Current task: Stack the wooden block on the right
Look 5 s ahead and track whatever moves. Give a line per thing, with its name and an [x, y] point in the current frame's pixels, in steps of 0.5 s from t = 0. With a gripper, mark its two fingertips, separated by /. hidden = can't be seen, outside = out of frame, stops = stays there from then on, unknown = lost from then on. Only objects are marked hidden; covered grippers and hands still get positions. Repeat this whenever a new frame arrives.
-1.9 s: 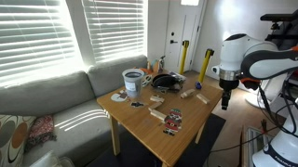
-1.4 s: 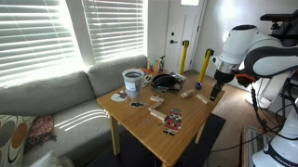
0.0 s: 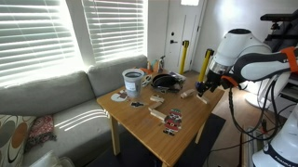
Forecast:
light wooden block: [203, 98] [202, 98] [199, 94] [190, 83] [196, 83] [203, 78] [201, 81] [200, 82] [199, 83] [197, 83] [196, 83]
gripper: [211, 91]/[200, 95] [207, 96]/[201, 98] [201, 94]/[198, 95] [191, 79]/[187, 79] [198, 83]/[195, 84] [204, 77]/[202, 78] [201, 80]/[200, 82] [199, 81]/[199, 83] [199, 81]/[201, 84] [195, 82]/[198, 84] [195, 83]/[198, 85]

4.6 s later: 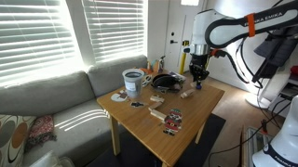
light wooden block: [197, 83] [195, 83] [195, 84] [191, 86] [190, 90] stops
gripper: [195, 82]/[198, 85] [194, 83]/[198, 85] [193, 83]/[197, 85] [189, 84]/[193, 87] [188, 89]/[192, 91] [189, 90]/[193, 92] [188, 89]/[192, 91] [189, 89]/[192, 92] [188, 89]/[191, 91] [187, 87]/[193, 92] [186, 85]/[197, 92]

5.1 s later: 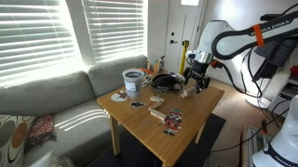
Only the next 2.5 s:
gripper: [186, 85]/[197, 93] [187, 85]/[198, 93] [188, 87]/[196, 93] [187, 88]/[194, 94] [186, 92]/[189, 96] [185, 92]/[188, 95]

